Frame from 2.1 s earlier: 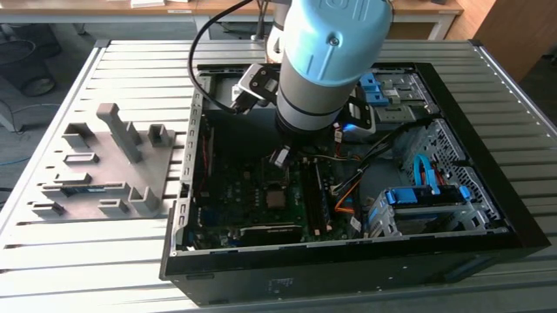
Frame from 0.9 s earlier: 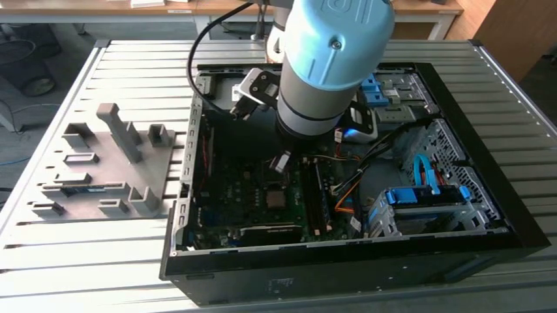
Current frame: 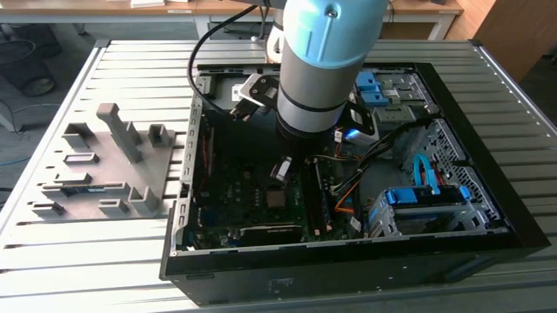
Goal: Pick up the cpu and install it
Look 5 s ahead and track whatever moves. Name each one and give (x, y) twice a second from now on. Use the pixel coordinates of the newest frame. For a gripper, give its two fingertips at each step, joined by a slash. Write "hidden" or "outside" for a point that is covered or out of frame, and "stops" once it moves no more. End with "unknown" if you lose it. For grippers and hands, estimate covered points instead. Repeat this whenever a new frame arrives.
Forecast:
metal CPU socket load plate: (275, 183) (275, 187) (275, 191) (275, 195) (275, 198) stops
gripper: (295, 172)/(295, 172) (295, 174)/(295, 174) (294, 176)/(294, 176) (292, 179)/(292, 179) (291, 182)/(291, 183) (291, 183)/(291, 183) (292, 177)/(292, 178) (292, 173)/(292, 173) (293, 178)/(293, 179) (293, 185)/(293, 185) (293, 186)/(293, 186)

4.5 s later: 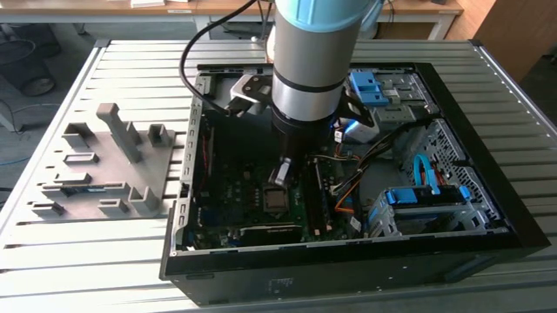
gripper: (293, 185)/(293, 185) (293, 186)/(293, 186) (294, 186)/(293, 186) (293, 186)/(293, 186) (294, 185)/(294, 186) (294, 182)/(294, 182) (295, 176)/(295, 176) (295, 169)/(295, 169) (294, 158)/(294, 158) (292, 150)/(292, 150) (293, 147)/(293, 147)

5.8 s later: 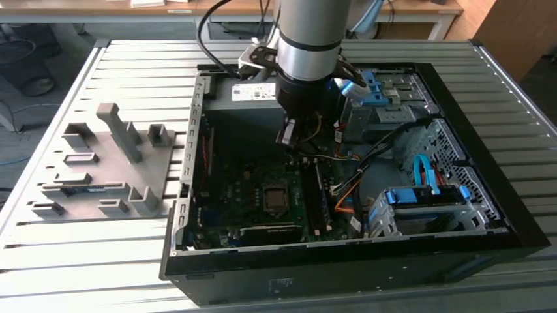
gripper: (294, 152)/(294, 152) (294, 155)/(294, 155) (294, 157)/(294, 157) (295, 163)/(295, 163) (296, 167)/(296, 167) (296, 171)/(296, 171) (296, 172)/(296, 172) (297, 177)/(297, 177) (297, 177)/(297, 177) (297, 181)/(297, 181) (296, 186)/(296, 186)

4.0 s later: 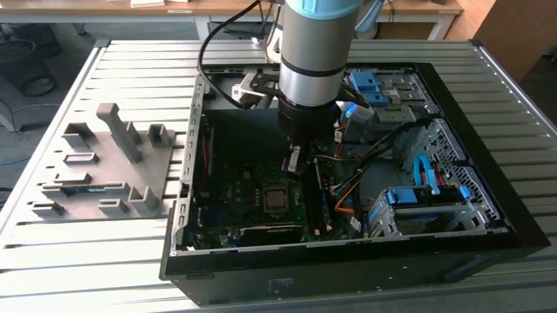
thin metal socket lever: (287, 177) (288, 179) (288, 182) (288, 184) (288, 186) (288, 188) (288, 190) (288, 193) (288, 195) stops
gripper: (297, 177)/(297, 177) (297, 181)/(297, 181) (296, 186)/(296, 186) (296, 188)/(296, 189) (295, 190)/(295, 190) (294, 191)/(294, 191) (294, 193)/(294, 193) (295, 197)/(295, 197) (294, 201)/(294, 201) (295, 206)/(295, 206) (295, 209)/(295, 209)

